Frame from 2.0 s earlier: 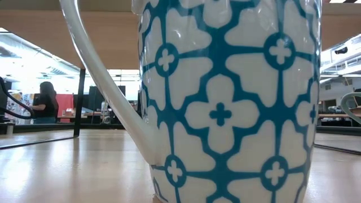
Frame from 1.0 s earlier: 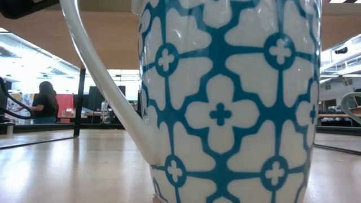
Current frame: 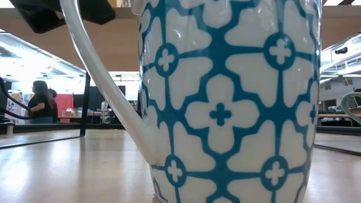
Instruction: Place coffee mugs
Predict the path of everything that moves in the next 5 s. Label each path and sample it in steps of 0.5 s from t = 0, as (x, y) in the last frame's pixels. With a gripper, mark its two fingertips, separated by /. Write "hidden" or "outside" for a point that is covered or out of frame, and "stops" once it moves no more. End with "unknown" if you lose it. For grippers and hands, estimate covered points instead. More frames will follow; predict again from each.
white mug with teal floral pattern: (223, 93) (223, 93) (223, 93) (222, 93) (218, 93) (209, 94) stops
left gripper: (39, 32)/(110, 20) (41, 35)/(116, 19) (44, 47)/(121, 36) (43, 57)/(123, 44) (39, 58)/(116, 42) (34, 60)/(107, 48) (27, 56)/(94, 48) (20, 34)/(80, 12) outside outside outside

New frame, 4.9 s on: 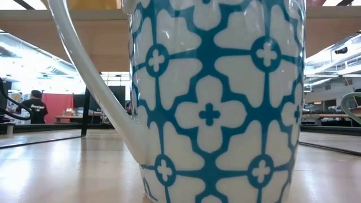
white mug with teal floral pattern: (210, 94) (210, 94) (210, 94) (210, 94) (210, 94) (210, 94) (199, 93) (183, 92) (163, 91) (142, 93) (134, 94)

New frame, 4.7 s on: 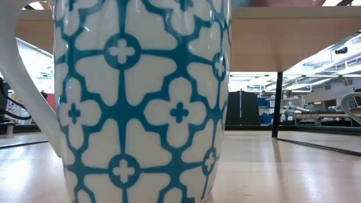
white mug with teal floral pattern: (134, 94) (134, 94) (134, 94) (124, 94) (112, 93) (113, 91) (123, 27) hidden hidden hidden hidden

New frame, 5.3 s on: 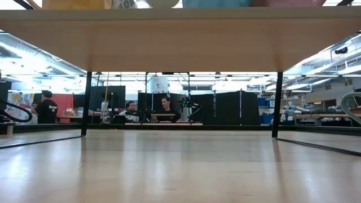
white mug with teal floral pattern: (162, 1) (161, 1) (160, 2) (161, 2) (162, 2) (162, 2) (158, 2) (153, 2) (155, 2) stops

